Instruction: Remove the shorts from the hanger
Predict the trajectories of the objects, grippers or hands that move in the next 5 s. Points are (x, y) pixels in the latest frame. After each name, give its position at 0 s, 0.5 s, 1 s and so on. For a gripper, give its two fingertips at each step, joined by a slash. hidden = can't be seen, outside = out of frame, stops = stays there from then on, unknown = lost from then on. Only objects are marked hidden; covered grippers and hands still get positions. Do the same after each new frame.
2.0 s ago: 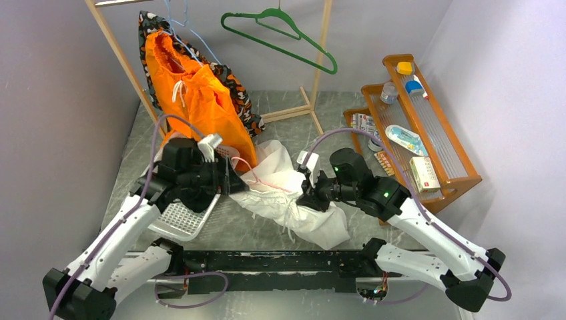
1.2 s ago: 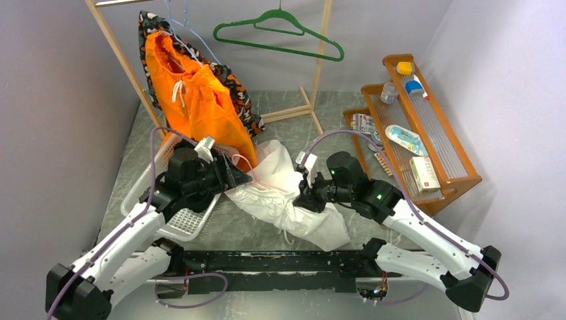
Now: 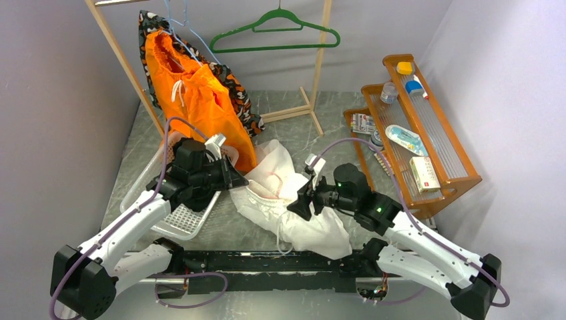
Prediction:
pink wire hanger: (274, 189) (281, 191) (283, 192) (283, 188) (283, 187) (287, 184) (292, 178) (288, 175) (288, 175) (290, 172) (290, 160)
robot's left gripper: (248, 183)/(248, 183) (248, 187)/(249, 187) (250, 192)/(250, 191) (250, 193)/(250, 193) (245, 186)/(246, 186) (231, 180)/(232, 180) (242, 182)/(246, 182) (264, 186)/(277, 184) (280, 178)/(289, 167) (287, 171)/(289, 169) (294, 153)/(295, 152)
robot's right gripper: (287, 206)/(297, 192) (281, 200)/(296, 189) (283, 189)/(296, 189) (280, 195)/(281, 195) (286, 188)/(286, 187) (302, 189)/(302, 189) (311, 177)/(311, 177) (300, 173)/(301, 173) (301, 175)/(301, 175) (301, 179)/(302, 179) (297, 185)/(305, 181)

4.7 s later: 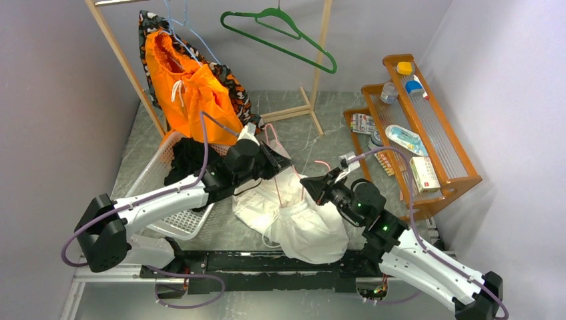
pink wire hanger: (291, 169) (289, 152) (284, 139) (284, 130) (287, 124) (286, 115) (278, 96) (263, 68) (249, 41) (246, 39) (252, 32)
robot's left gripper: (291, 162)/(292, 161) (290, 137)/(290, 137) (286, 123)/(287, 123) (273, 109)/(273, 108) (277, 110)/(277, 109) (274, 123)/(279, 109) (255, 150)/(267, 145) (243, 175)/(257, 172) stops
robot's right gripper: (302, 179)/(302, 179) (298, 191)/(309, 187) (301, 201)/(312, 199) (292, 189)/(304, 182) (300, 182)/(300, 182) (304, 171)/(304, 171) (296, 158)/(297, 158) (278, 130)/(278, 130) (272, 104)/(272, 104) (267, 100)/(267, 100) (268, 90)/(268, 90)

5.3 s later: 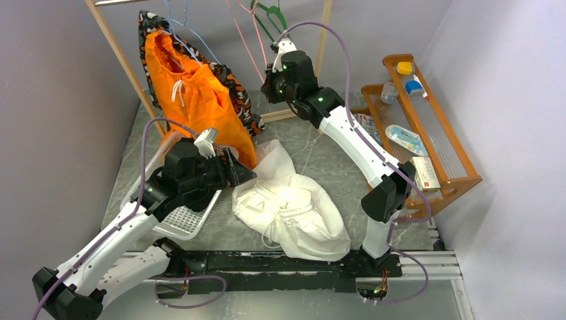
pink wire hanger: (249, 30) (245, 31) (253, 34) (251, 42) (254, 48) (256, 48) stops
robot's left gripper: (240, 177)/(255, 174) (239, 177)/(255, 174) (239, 178)/(254, 175) (239, 179)/(255, 175) (255, 200)/(272, 198) (268, 213)/(284, 203) (273, 217)/(291, 205) (279, 217)/(298, 206) (283, 214)/(302, 202) (293, 212)/(308, 204) (292, 210)/(293, 209)
robot's right gripper: (264, 89)/(264, 89) (261, 92)/(261, 92) (259, 97)/(268, 95) (288, 134)/(309, 130) (300, 203)/(310, 204) (301, 229)/(301, 229) (297, 236)/(297, 236) (295, 236)/(296, 236) (296, 236)/(297, 236) (297, 232)/(299, 232) (307, 200)/(315, 200)

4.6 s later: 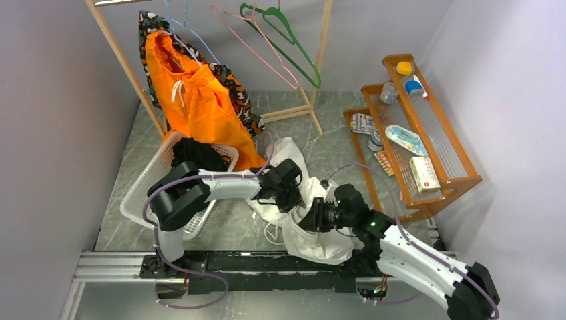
white shorts: (298, 206) (297, 202) (295, 202) (290, 203) (287, 200) (287, 200) (274, 194) (257, 186) (238, 178) (204, 164) (179, 151)
robot's left gripper: (295, 212)/(305, 208) (289, 205)/(290, 204) (269, 175)/(270, 175) (282, 196)/(290, 199) (297, 212)/(317, 223) (295, 216)/(315, 225) (294, 216)/(296, 216) (264, 190)/(266, 190) (220, 163)/(222, 163) (178, 153)/(180, 152) (139, 132)/(141, 131)
robot's right gripper: (298, 225)/(302, 225) (315, 193)/(324, 195) (318, 191)/(330, 194) (332, 188)/(346, 197) (339, 187)/(353, 198) (344, 191)/(358, 202) (347, 188)/(360, 200) (343, 187)/(356, 198) (340, 187)/(353, 198) (336, 188)/(349, 199) (334, 188)/(348, 198)

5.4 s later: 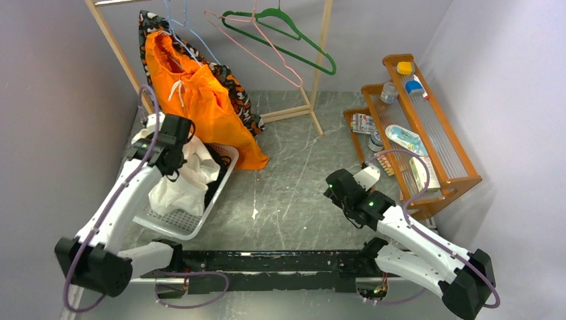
white shorts: (179, 174) (181, 183) (185, 179) (183, 179) (184, 182) stops
camouflage shorts: (203, 78) (203, 78) (203, 78) (203, 78) (203, 78) (203, 78) (203, 78) (205, 78) (210, 78) (215, 78) (222, 81)
blue wire hanger: (187, 34) (187, 34) (187, 34) (187, 34) (187, 34) (187, 34) (187, 34) (189, 34) (194, 34) (200, 34) (209, 35)
robot's left gripper: (168, 165)/(169, 164) (188, 184)/(190, 183) (175, 178)/(191, 166) (156, 162)/(178, 147) (183, 171)/(184, 170) (186, 184)/(190, 181) (160, 175)/(182, 157) (164, 178)/(187, 165) stops
robot's right gripper: (330, 188)/(344, 197) (311, 184)/(325, 188) (296, 180)/(310, 181) (284, 172)/(298, 170) (282, 172)/(296, 171) (267, 135)/(282, 130) (242, 98)/(259, 90) (225, 87)/(241, 77) (216, 92)/(226, 83) (229, 79)/(229, 79) (245, 71)/(245, 71)

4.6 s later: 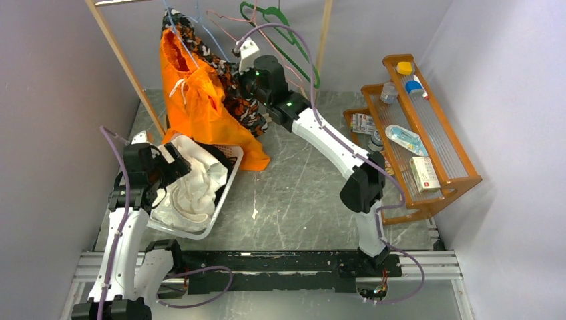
camouflage shorts: (217, 78) (224, 82) (226, 84) (223, 82) (221, 81) (217, 75) (214, 69) (213, 66) (227, 76) (256, 104) (285, 140)
blue wire hanger: (202, 34) (212, 36) (216, 35) (212, 34) (208, 33) (206, 29) (204, 25) (204, 26) (224, 38) (264, 67) (297, 102)
robot's left gripper: (166, 177)/(188, 164) (166, 177)/(188, 164) (166, 177)/(188, 164) (166, 177)/(189, 164) (167, 178)/(189, 165) (167, 178)/(189, 165) (167, 178)/(189, 165) (167, 178)/(189, 165) (166, 177)/(189, 164) (170, 174)/(191, 161) (182, 161)/(201, 152)
robot's right gripper: (235, 78)/(236, 78) (248, 73)/(248, 73) (237, 78)/(244, 75) (226, 81)/(243, 70) (225, 82)/(240, 71) (229, 74)/(231, 73) (231, 71)/(232, 71) (226, 67)/(226, 67) (253, 80)/(253, 80) (285, 115)/(285, 115) (319, 158)/(319, 158)

